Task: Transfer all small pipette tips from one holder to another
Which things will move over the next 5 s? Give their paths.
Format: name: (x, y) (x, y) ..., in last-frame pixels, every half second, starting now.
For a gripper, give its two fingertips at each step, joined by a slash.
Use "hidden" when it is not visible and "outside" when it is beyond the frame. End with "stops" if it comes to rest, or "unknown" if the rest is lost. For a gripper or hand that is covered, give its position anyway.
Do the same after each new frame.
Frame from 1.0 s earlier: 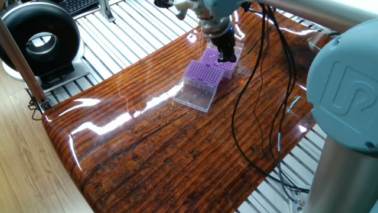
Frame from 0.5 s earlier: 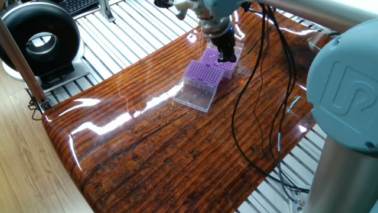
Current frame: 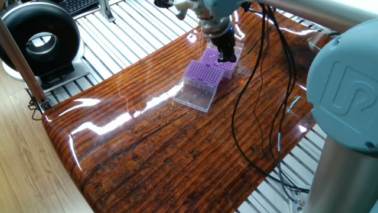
small clear pipette tip: (226, 63) (228, 61) (227, 62) (226, 62) (224, 63) (222, 64) (222, 64) (222, 64) (222, 64) (222, 64) (225, 85)

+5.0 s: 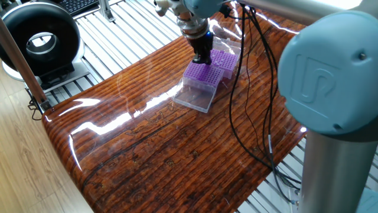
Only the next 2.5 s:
gripper: (210, 63)/(210, 63) (205, 64)/(205, 63) (204, 64)/(204, 64) (195, 65)/(195, 65) (187, 65)/(187, 65) (182, 65)/(182, 65)

